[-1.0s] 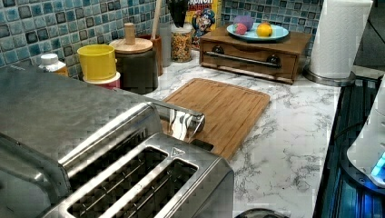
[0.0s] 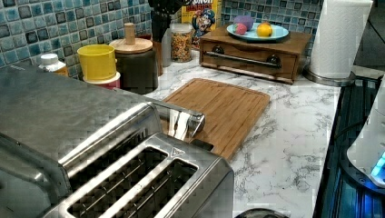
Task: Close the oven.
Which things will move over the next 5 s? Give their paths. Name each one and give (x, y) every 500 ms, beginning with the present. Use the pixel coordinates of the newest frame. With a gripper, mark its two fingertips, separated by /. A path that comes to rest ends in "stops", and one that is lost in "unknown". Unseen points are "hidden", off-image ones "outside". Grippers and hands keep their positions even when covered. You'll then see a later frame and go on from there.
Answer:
glass oven door: (150, 119) (150, 119) (150, 119) (150, 119) (150, 119) (150, 119) (150, 118) (144, 107) (141, 104) stops
black robot gripper: (159, 42)/(156, 40) (168, 54)/(165, 52) (170, 79)/(167, 77) (165, 101)/(162, 99) (166, 110)/(163, 108) (167, 112)/(164, 110) (168, 110)/(165, 108) (157, 91)/(154, 89) (145, 88)/(141, 86) (137, 80)/(133, 78) (128, 72)/(125, 71)

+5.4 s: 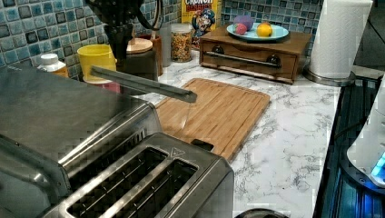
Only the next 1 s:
glass oven door: (141, 104) (147, 116) (149, 119)
black robot gripper: (122, 66)/(118, 64) (96, 83)/(92, 81) (90, 84)/(86, 83)

